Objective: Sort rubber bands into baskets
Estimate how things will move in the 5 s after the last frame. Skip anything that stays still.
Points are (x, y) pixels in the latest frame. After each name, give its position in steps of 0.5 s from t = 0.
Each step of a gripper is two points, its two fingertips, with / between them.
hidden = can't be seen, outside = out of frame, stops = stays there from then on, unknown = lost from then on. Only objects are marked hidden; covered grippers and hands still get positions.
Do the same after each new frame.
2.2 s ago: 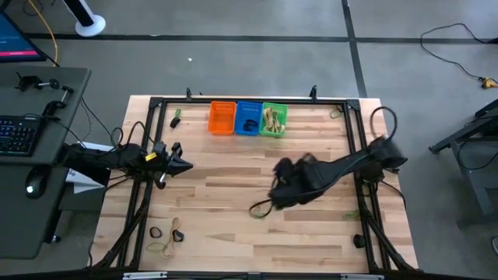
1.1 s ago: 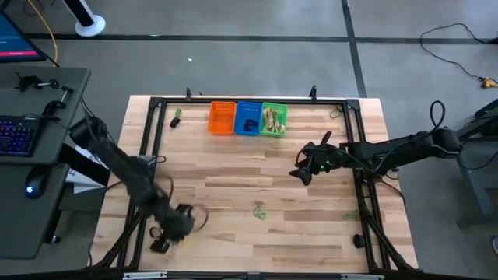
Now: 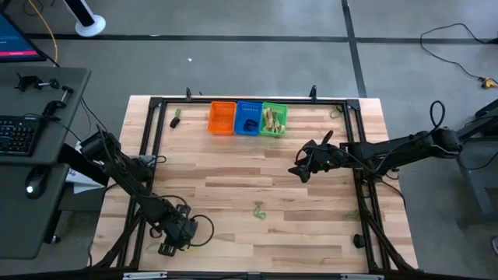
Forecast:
robot's left gripper: (183, 232)/(180, 241) (195, 221)/(195, 221) (241, 138)/(241, 138) (245, 110)/(246, 110) (248, 106)/(252, 113) (255, 108)/(259, 115) (267, 115)/(271, 119) (267, 119)/(271, 122) (261, 123)/(265, 128) (231, 88)/(231, 88) (208, 103)/(208, 103)
robot's right gripper: (288, 170)/(294, 164) (286, 173)/(291, 167) (279, 156)/(281, 150) (284, 133)/(289, 131) (284, 133)/(289, 131) (282, 132)/(287, 130) (283, 121)/(290, 117) (284, 121)/(290, 118) (285, 119)/(291, 117) (276, 111)/(287, 110) (266, 121)/(277, 120)

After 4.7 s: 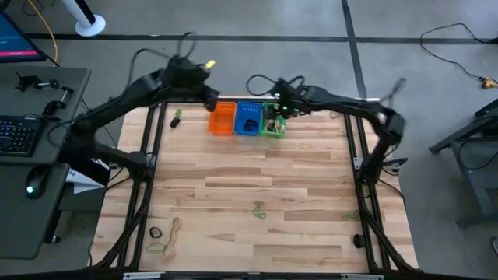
black rubber band: (277, 124) hidden hidden hidden hidden hidden hidden hidden (244, 128) stops
robot's left gripper: (218, 93)/(218, 93) (207, 106)/(207, 106) (208, 107)/(208, 107) (208, 108)/(208, 108) (208, 107)/(208, 107) (207, 107)/(207, 107) (207, 107)/(207, 107) (210, 117)/(210, 117) (192, 176)/(192, 176) (171, 211)/(175, 214) (173, 222)/(184, 226)
robot's right gripper: (269, 115)/(280, 114) (266, 124)/(277, 124) (267, 123)/(274, 124) (269, 125)/(273, 126) (271, 125)/(271, 125) (268, 109)/(268, 109) (244, 109)/(244, 109) (244, 116)/(250, 114) (267, 116)/(274, 109) (273, 114)/(280, 105) (271, 112)/(278, 104)

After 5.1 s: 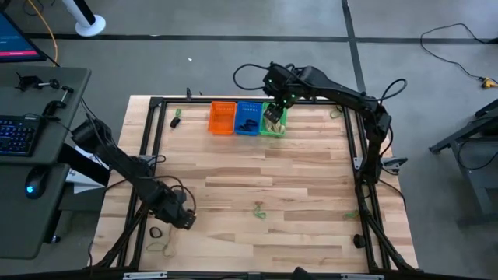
long tan rubber band: (172, 238) (169, 237) (169, 237) (200, 202) (237, 160) (271, 122) stops
robot's left gripper: (171, 221)/(181, 225) (169, 215)/(180, 219) (173, 217)/(179, 219) (193, 182)/(193, 182) (243, 125)/(243, 125) (277, 104)/(278, 104) (277, 106)/(280, 110) (267, 112)/(273, 119) (234, 140)/(238, 146) (217, 128)/(222, 133) (217, 123)/(222, 128)
robot's right gripper: (271, 112)/(278, 103) (272, 112)/(278, 103) (272, 112)/(278, 103) (281, 108)/(288, 100) (291, 102)/(300, 95) (291, 103)/(301, 97) (291, 103)/(301, 96) (293, 103)/(303, 97) (298, 136)/(305, 128) (319, 193)/(327, 187) (347, 223)/(355, 214)

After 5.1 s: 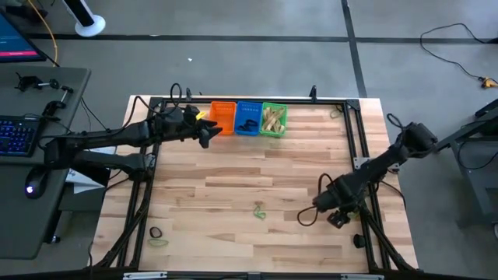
green rubber band: (352, 215) (352, 215) hidden (278, 142) hidden (224, 119) stops
robot's left gripper: (217, 123)/(222, 128) (217, 123)/(222, 128) (217, 122)/(222, 127) (208, 100)/(208, 109) (201, 96)/(202, 106) (200, 92)/(202, 102) (199, 88)/(202, 98) (213, 92)/(217, 98) (214, 71)/(219, 73) (221, 74)/(225, 75) (224, 81)/(226, 83)
robot's right gripper: (348, 222)/(355, 214) (351, 221)/(356, 212) (325, 204)/(325, 204) (245, 147)/(245, 147) (216, 116)/(216, 116) (219, 117)/(225, 114) (243, 101)/(252, 96) (298, 88)/(308, 84) (319, 112)/(329, 111) (326, 114)/(335, 114) (327, 114)/(334, 116)

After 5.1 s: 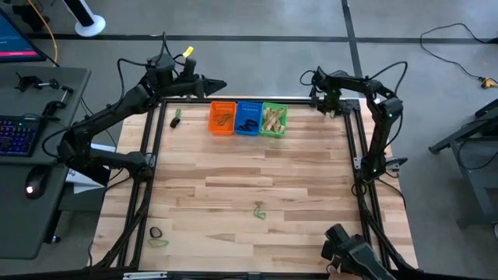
green rubber band: (336, 114) (336, 114) (336, 115) (335, 116) (334, 116) (334, 117) (333, 117) (332, 117) (329, 124) (325, 130) (325, 130)
robot's right gripper: (326, 116)/(334, 117) (322, 120)/(330, 120) (316, 121)/(323, 123) (316, 119)/(323, 118) (325, 120)/(332, 120) (312, 124)/(318, 124) (318, 116)/(325, 116) (321, 123)/(328, 123) (308, 128)/(314, 128) (312, 123)/(318, 121) (318, 132)/(324, 130)

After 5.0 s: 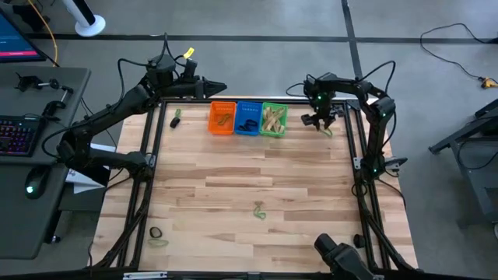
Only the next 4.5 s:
green rubber band: (325, 130) (323, 128) (314, 120) (314, 121) (314, 121) (314, 121) (314, 121) hidden hidden hidden
robot's left gripper: (224, 85)/(227, 87) (224, 85)/(227, 86) (205, 75)/(205, 80) (192, 75)/(193, 80) (192, 77)/(194, 82) (193, 76)/(195, 80) (193, 75)/(195, 80) (186, 65)/(187, 72) stops
robot's right gripper: (318, 132)/(324, 130) (318, 134)/(321, 133) (309, 114)/(309, 114) (298, 110)/(298, 110) (315, 119)/(320, 119) (315, 123)/(322, 123) (319, 123)/(320, 123) (302, 102)/(302, 102) (255, 98)/(255, 98) (227, 111)/(227, 111)

